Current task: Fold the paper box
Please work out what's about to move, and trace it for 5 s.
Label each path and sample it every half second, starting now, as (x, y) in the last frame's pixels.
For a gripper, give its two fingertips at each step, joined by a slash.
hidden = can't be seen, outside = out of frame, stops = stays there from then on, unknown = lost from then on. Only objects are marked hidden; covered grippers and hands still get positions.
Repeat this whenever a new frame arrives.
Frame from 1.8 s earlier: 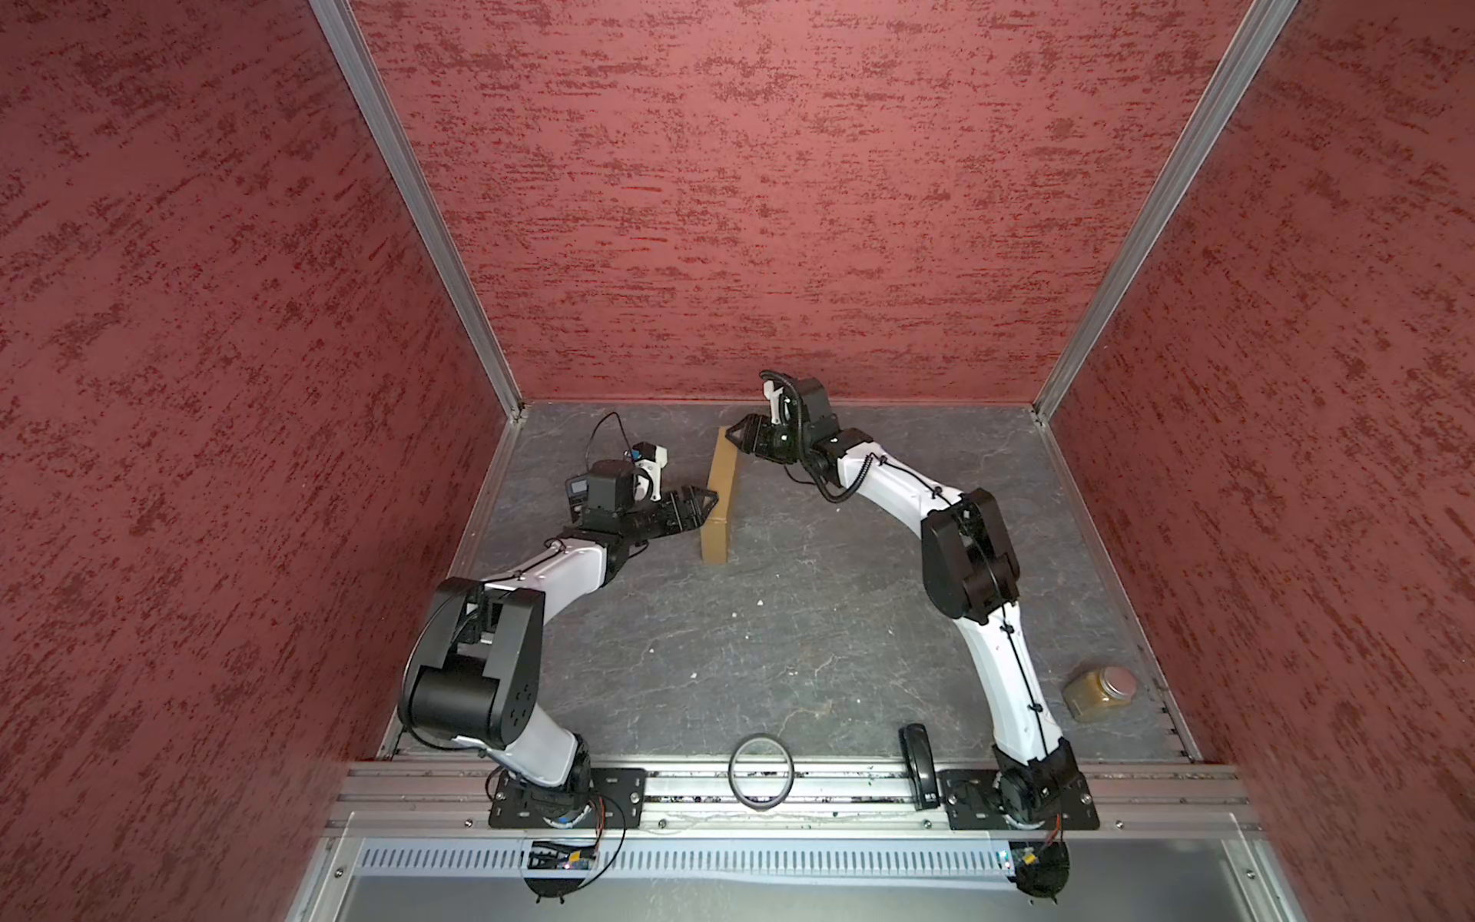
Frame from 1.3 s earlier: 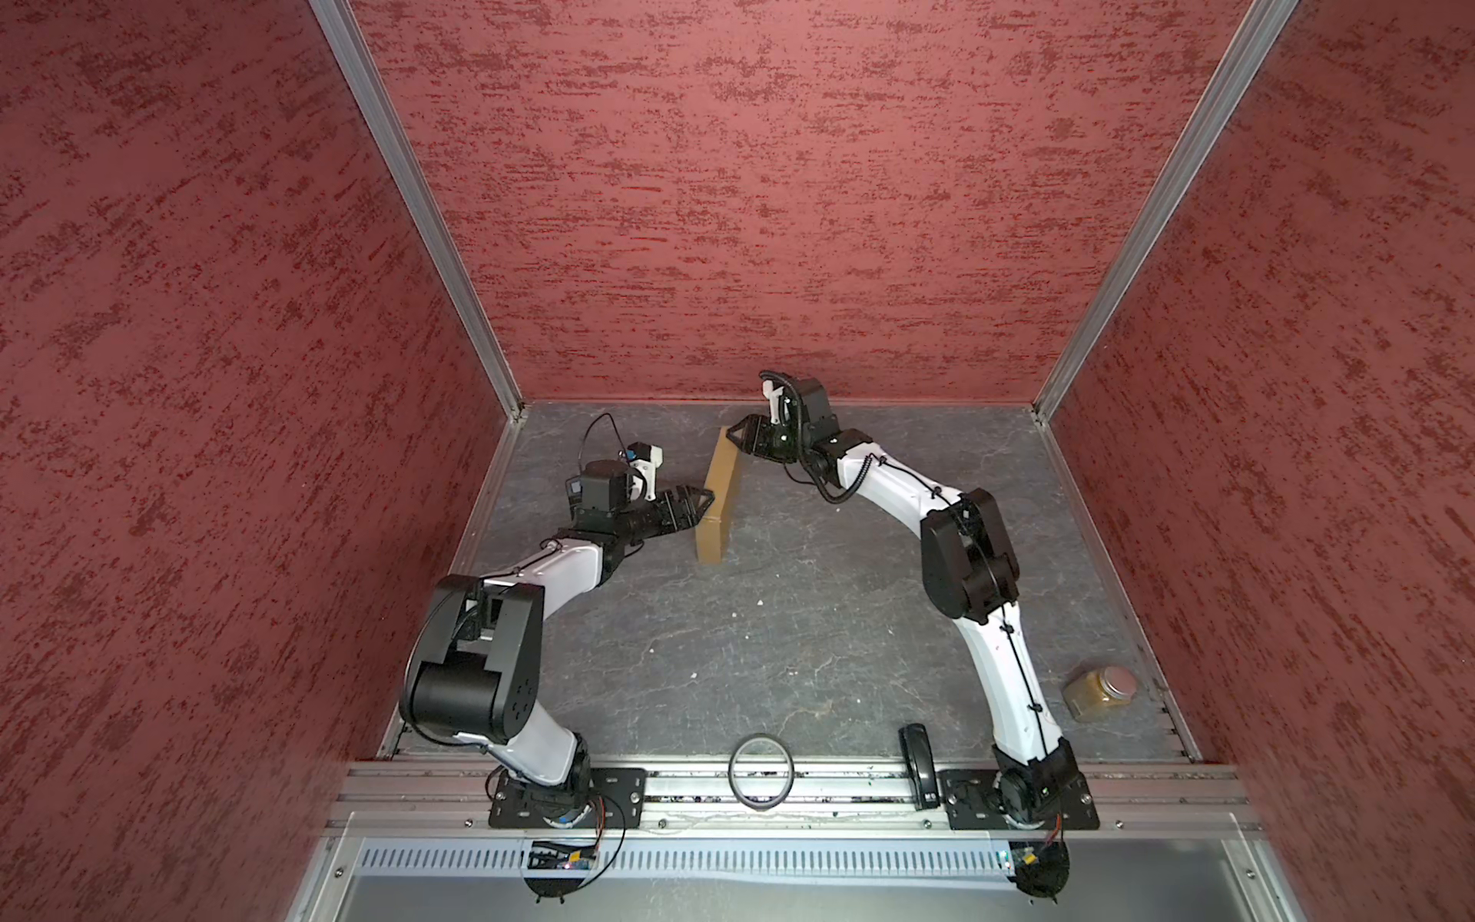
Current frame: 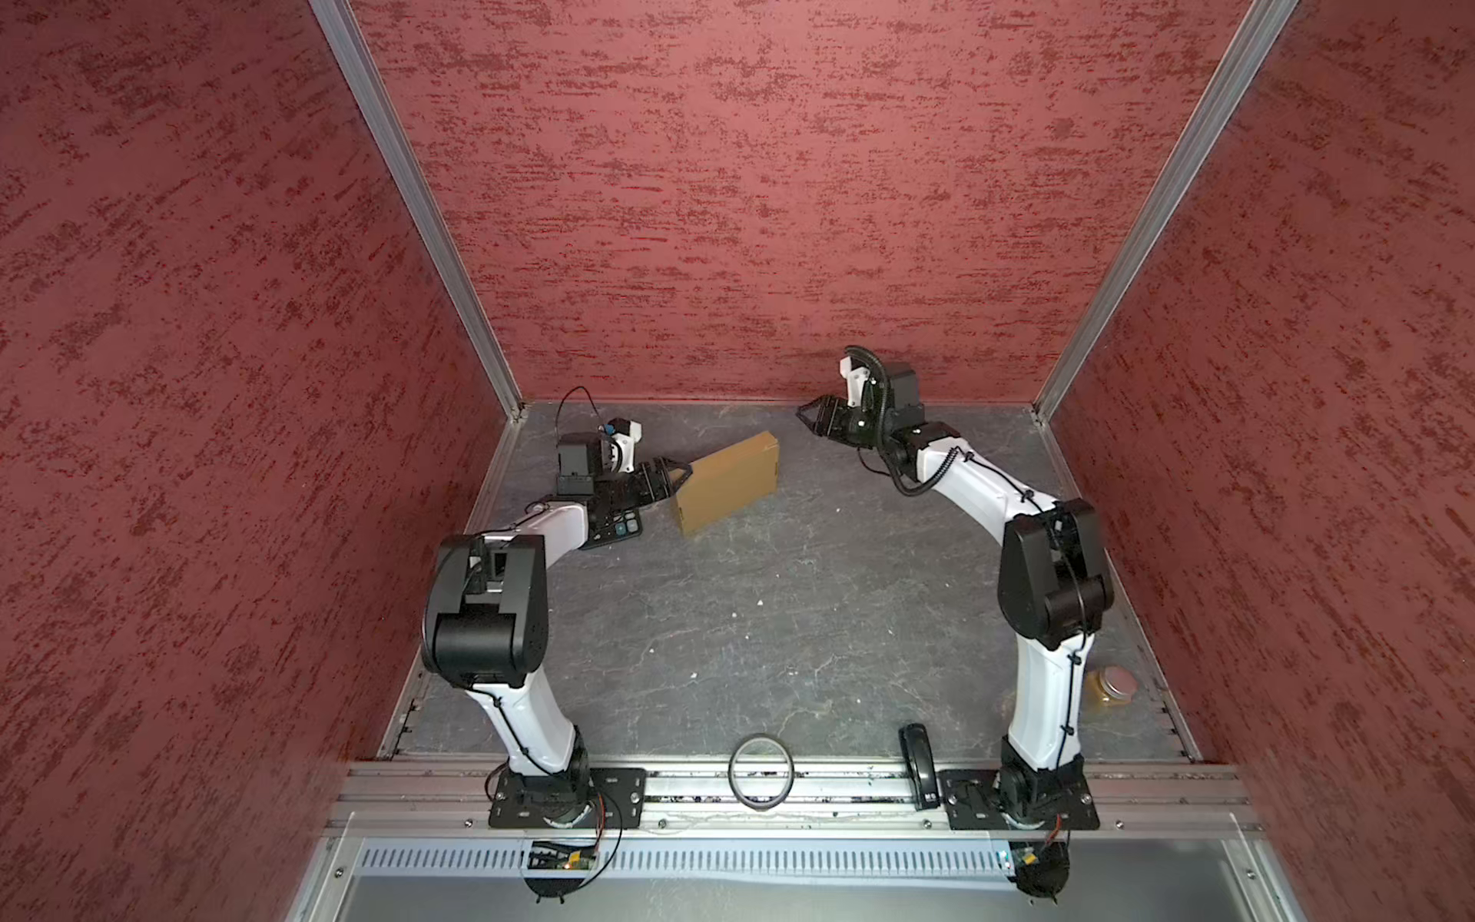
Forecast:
robot's left gripper: (663, 482)/(690, 472) (668, 477)/(694, 468) (672, 475)/(697, 466) (672, 475)/(697, 466) (672, 475)/(697, 465) (673, 473)/(697, 463) (673, 465)/(698, 454) (672, 465)/(699, 454) (667, 466)/(697, 453) (648, 453)/(680, 440) (648, 470)/(674, 459)
robot's right gripper: (798, 412)/(817, 418) (782, 434)/(798, 440) (776, 435)/(790, 440) (777, 431)/(784, 433) (779, 432)/(783, 434) (780, 431)/(782, 432) (783, 455)/(787, 456) stops

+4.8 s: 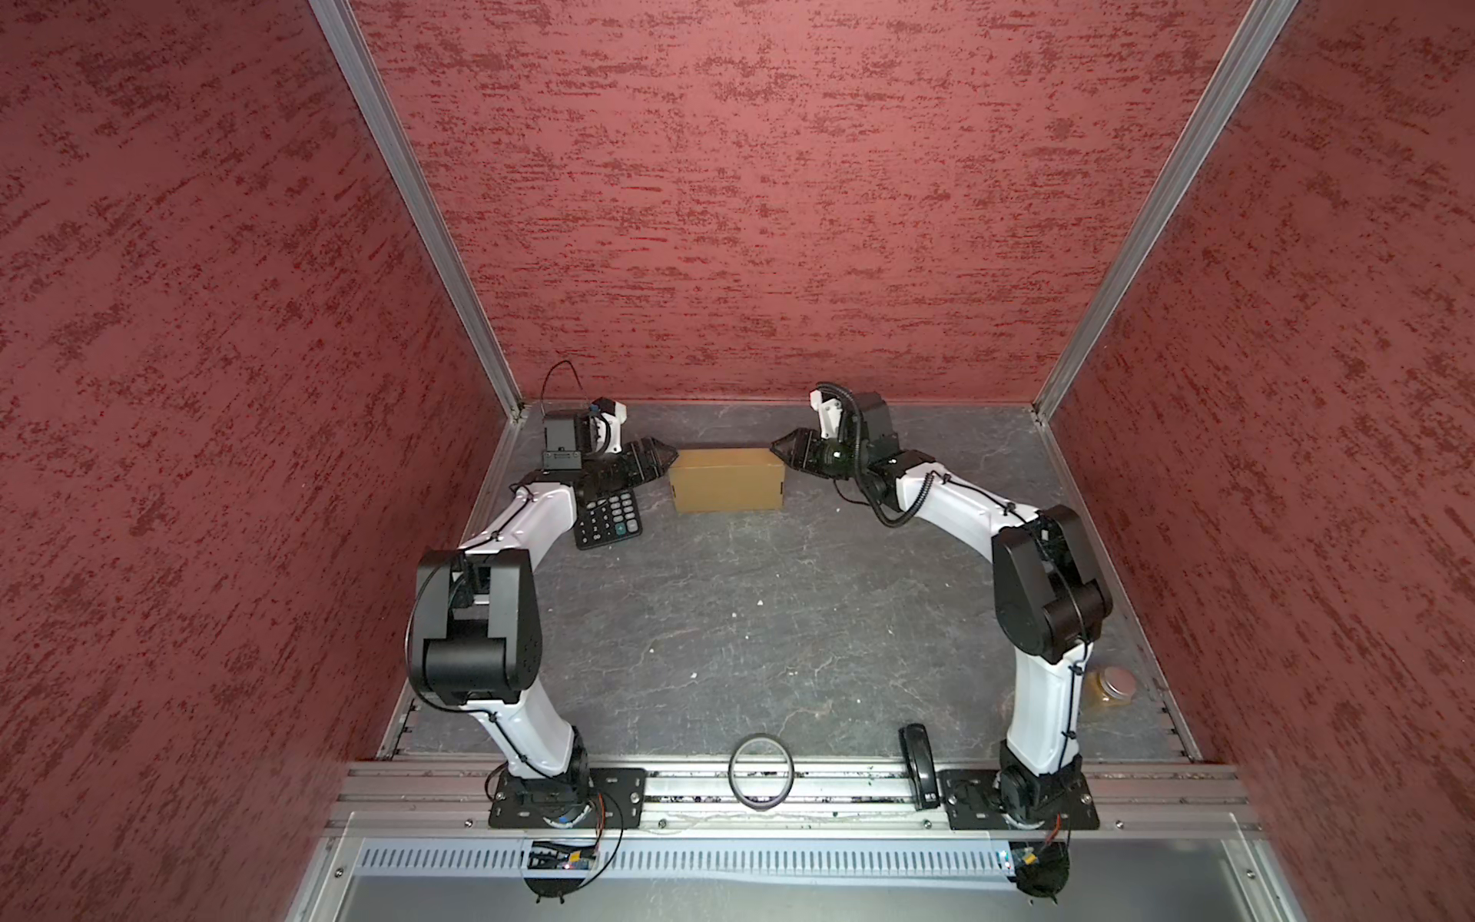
robot's left gripper: (645, 465)/(675, 453) (650, 471)/(673, 461) (653, 468)/(672, 460) (664, 464)/(671, 461) (651, 466)/(669, 456) (643, 466)/(662, 455) (649, 457)/(667, 447) (658, 458)/(675, 448) (664, 454)/(681, 445) (673, 457)/(688, 449) (701, 458)/(716, 452)

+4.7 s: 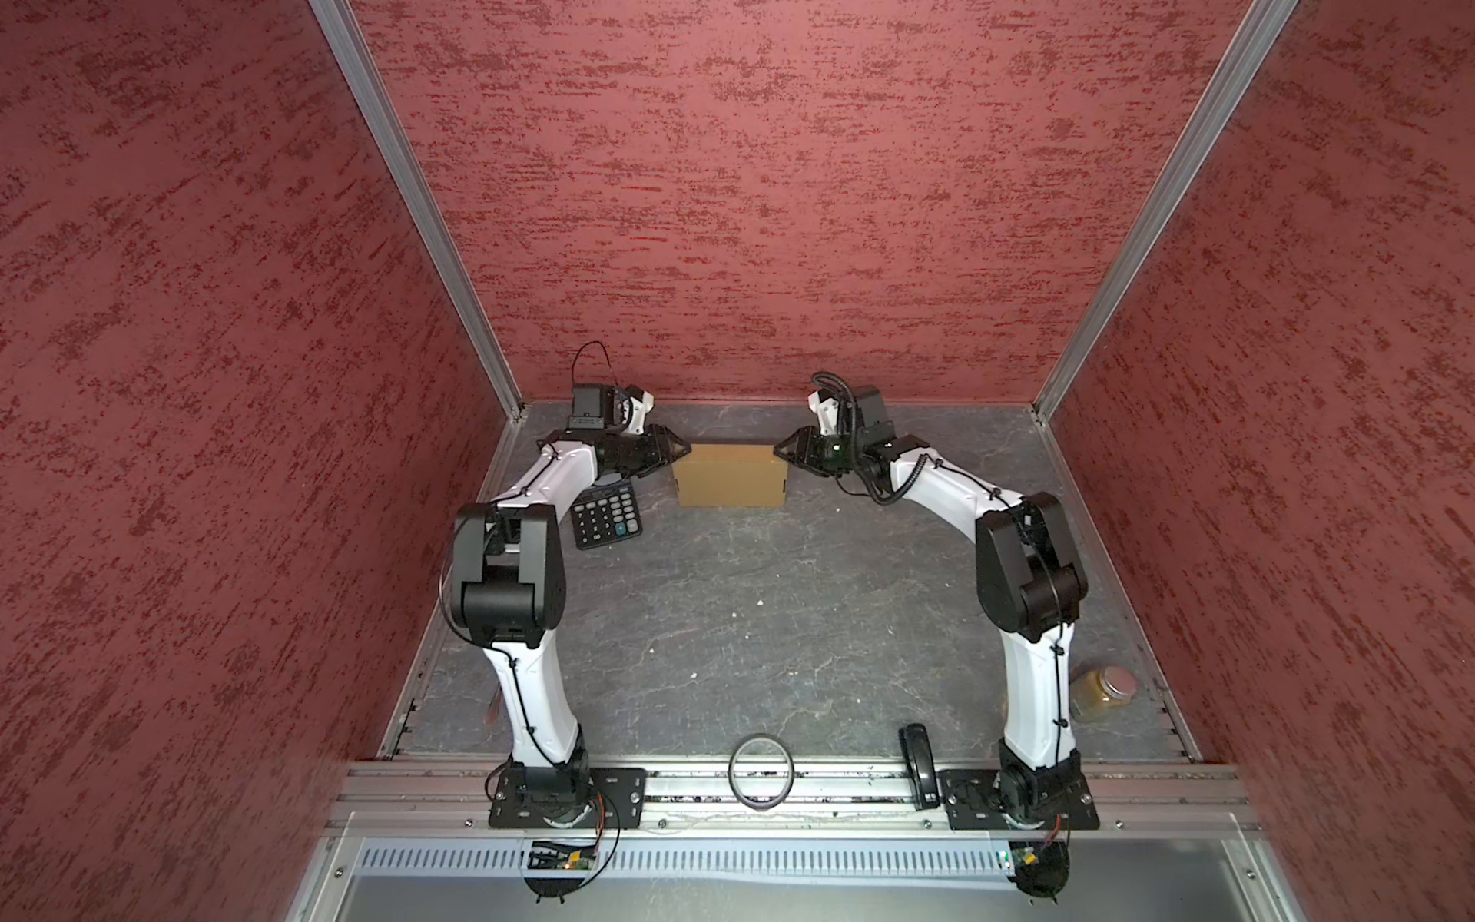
brown cardboard box: (731, 475) (770, 489) (793, 507) (802, 558) stops
robot's left gripper: (676, 456)/(691, 449) (718, 461)/(733, 456) (737, 492)/(753, 489) (730, 555)/(758, 548) (723, 553)/(744, 544) (735, 554)/(755, 546) (745, 559)/(764, 552) (717, 530)/(748, 519) (666, 490)/(710, 481) (599, 497)/(651, 487) (564, 524)/(620, 515)
robot's right gripper: (775, 451)/(787, 455) (814, 472)/(826, 477) (836, 495)/(849, 499) (847, 531)/(870, 535) (849, 545)/(871, 550) (839, 551)/(861, 556) (838, 556)/(857, 562) (851, 532)/(882, 540) (889, 518)/(938, 531) (928, 514)/(982, 526) (937, 509)/(994, 521)

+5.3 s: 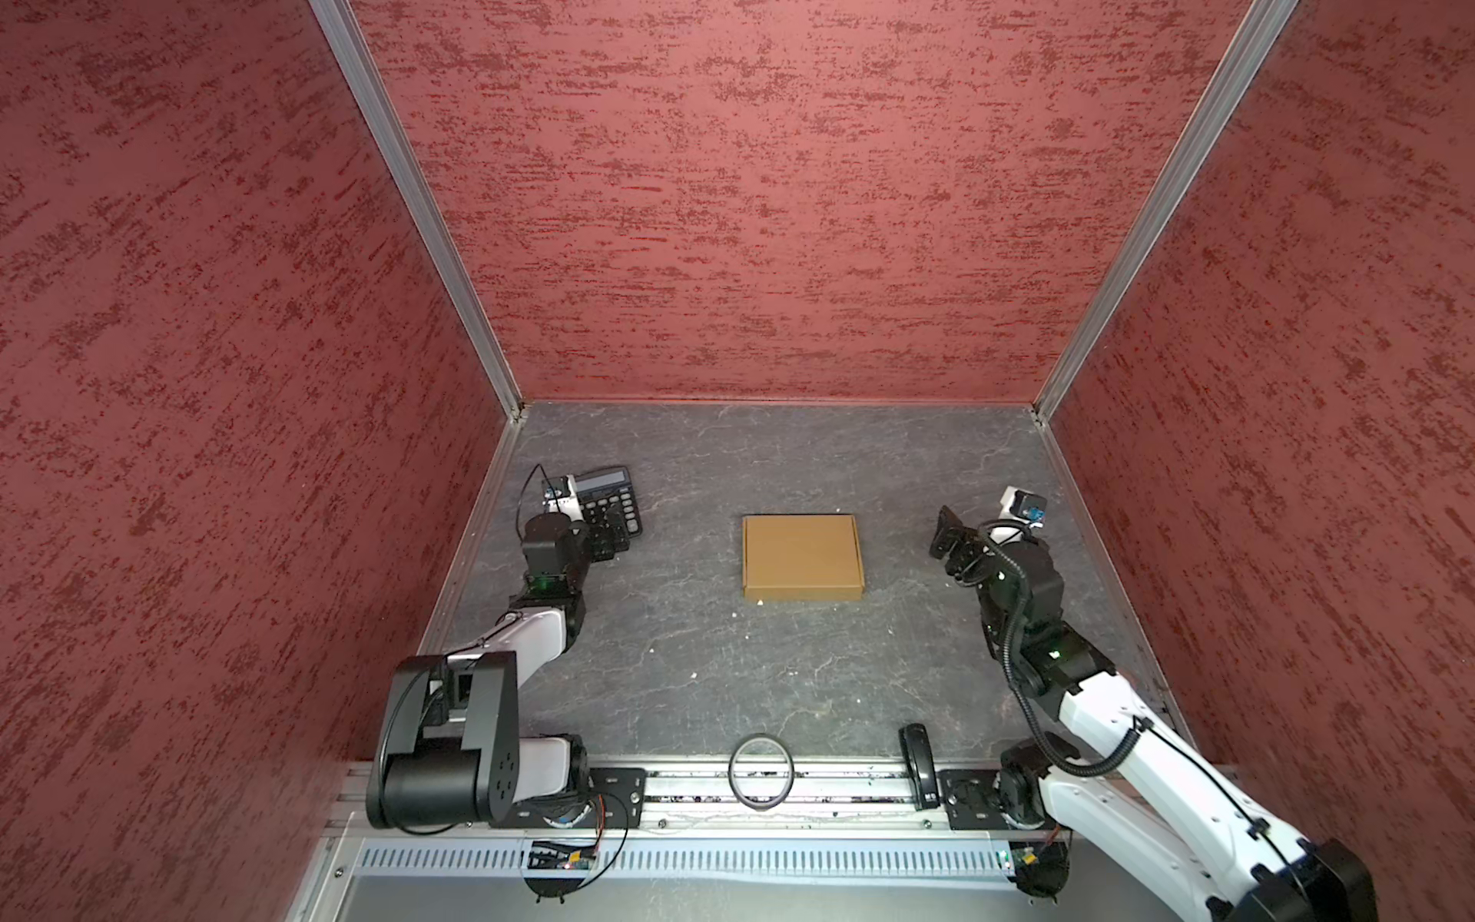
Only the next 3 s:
robot's right gripper: (943, 511)/(1001, 525) (949, 515)/(1011, 528) (964, 521)/(1025, 534) (978, 518)/(1036, 534) (979, 511)/(1036, 528) (980, 502)/(1037, 518) (969, 514)/(1025, 526)

